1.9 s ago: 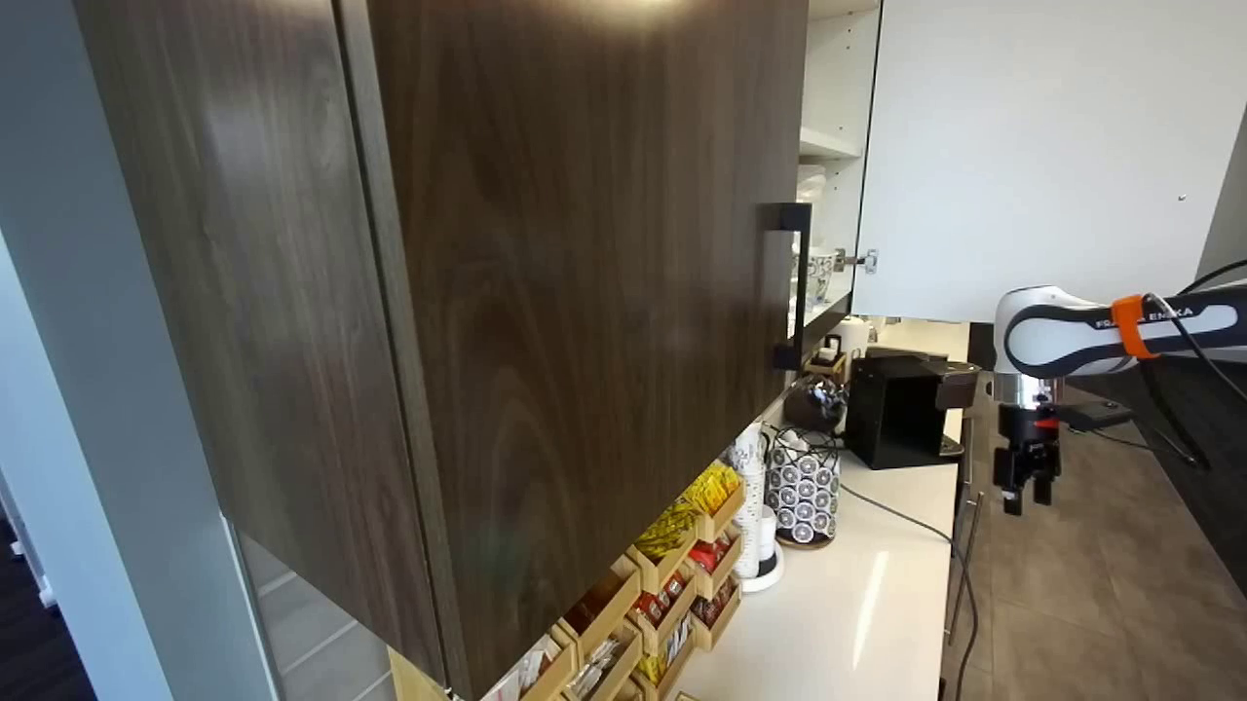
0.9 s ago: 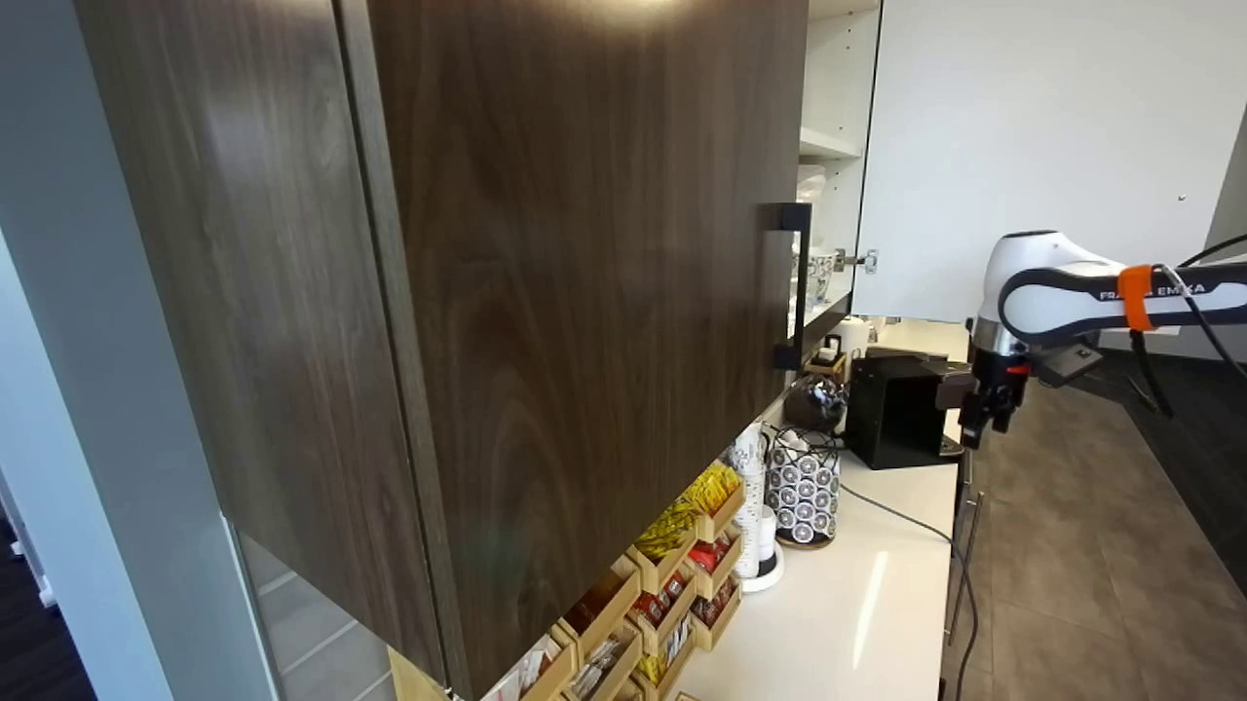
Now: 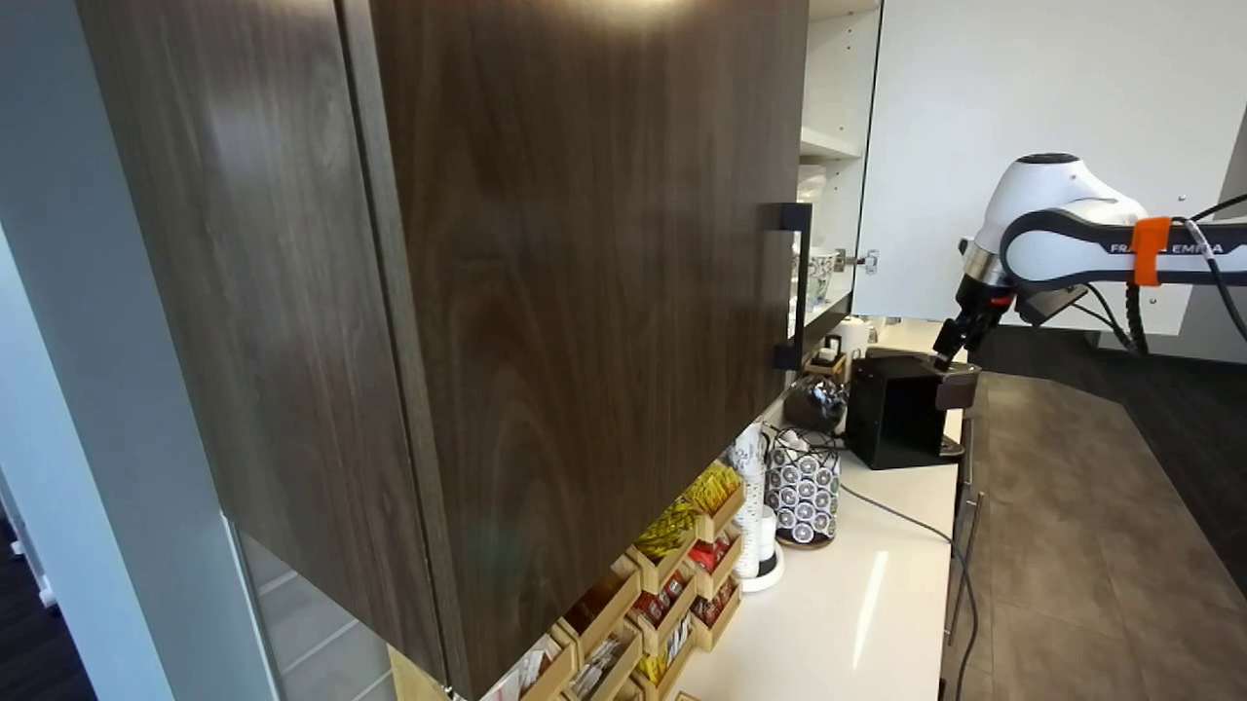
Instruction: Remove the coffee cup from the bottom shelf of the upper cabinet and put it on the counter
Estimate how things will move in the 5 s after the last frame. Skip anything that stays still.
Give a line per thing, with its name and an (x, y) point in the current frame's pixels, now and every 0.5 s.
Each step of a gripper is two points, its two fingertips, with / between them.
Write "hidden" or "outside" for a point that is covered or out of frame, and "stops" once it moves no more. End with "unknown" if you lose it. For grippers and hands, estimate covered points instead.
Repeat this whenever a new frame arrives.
white patterned paper coffee cup: (816, 276) (816, 276) (816, 276) (816, 276) (816, 276) (816, 276) (816, 276) (817, 276) (822, 275) (842, 285) (861, 294)
gripper: (970, 350)/(942, 369) (962, 334)/(934, 351) (941, 264)/(910, 278) (903, 255)/(870, 262) (895, 249)/(862, 254) (882, 252)/(847, 249) (872, 247)/(836, 240) (866, 256)/(830, 247) (847, 268)/(830, 264) (844, 246)/(842, 246) (867, 239)/(865, 239)

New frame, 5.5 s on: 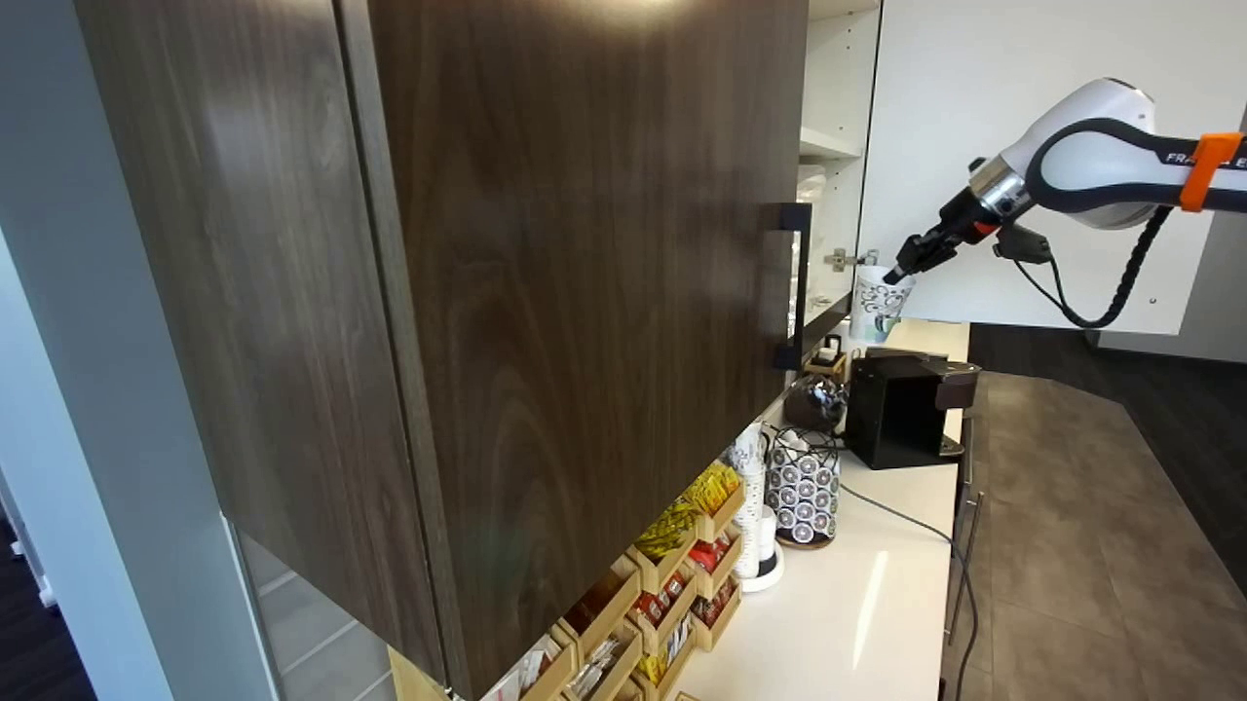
white patterned paper coffee cup: (879, 304) (896, 338) (889, 367) (873, 432) (866, 480) (868, 503) (870, 526) (870, 551) (868, 578) (865, 604) (863, 610)
gripper: (890, 284)/(889, 284) (907, 317)/(905, 317) (902, 338)/(900, 338) (872, 415)/(871, 415) (868, 463)/(867, 464) (868, 472)/(867, 473) (874, 491)/(873, 492) (873, 538)/(872, 538) (868, 565)/(867, 565) (868, 585)/(867, 585) (864, 587)/(860, 589)

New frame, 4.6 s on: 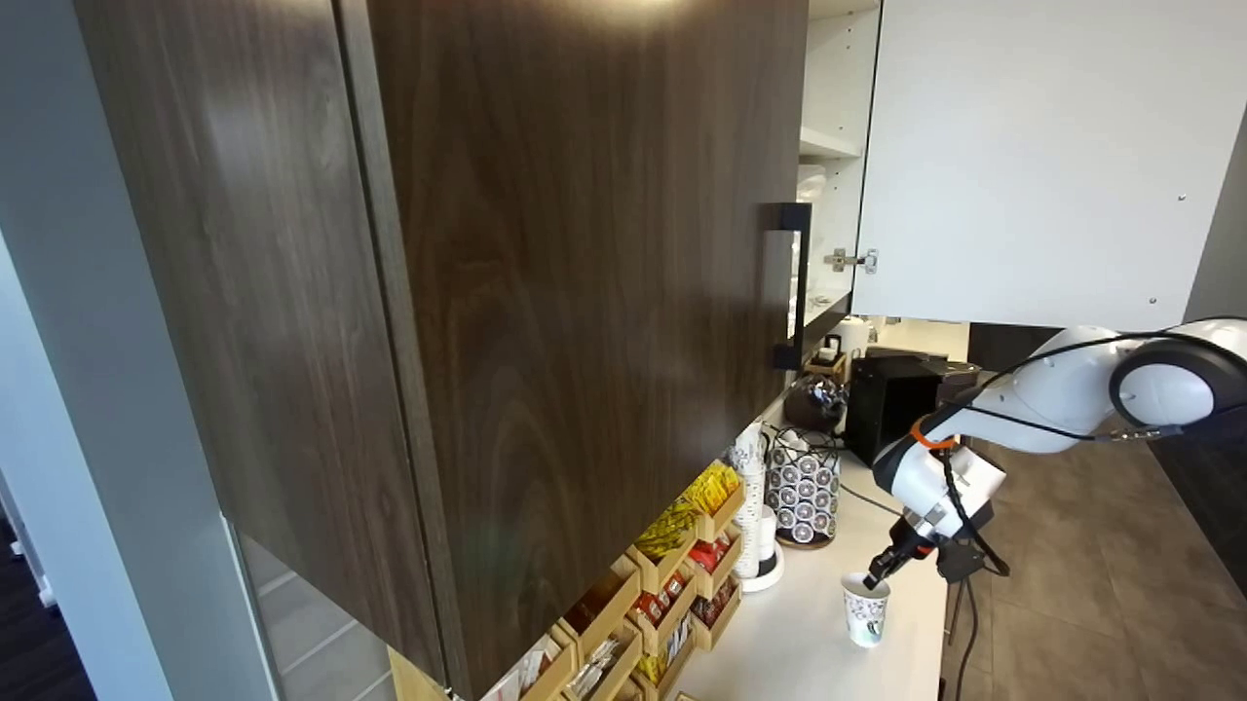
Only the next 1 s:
gripper: (869, 587)/(868, 588) (864, 583)/(857, 587) (871, 551)/(855, 560)

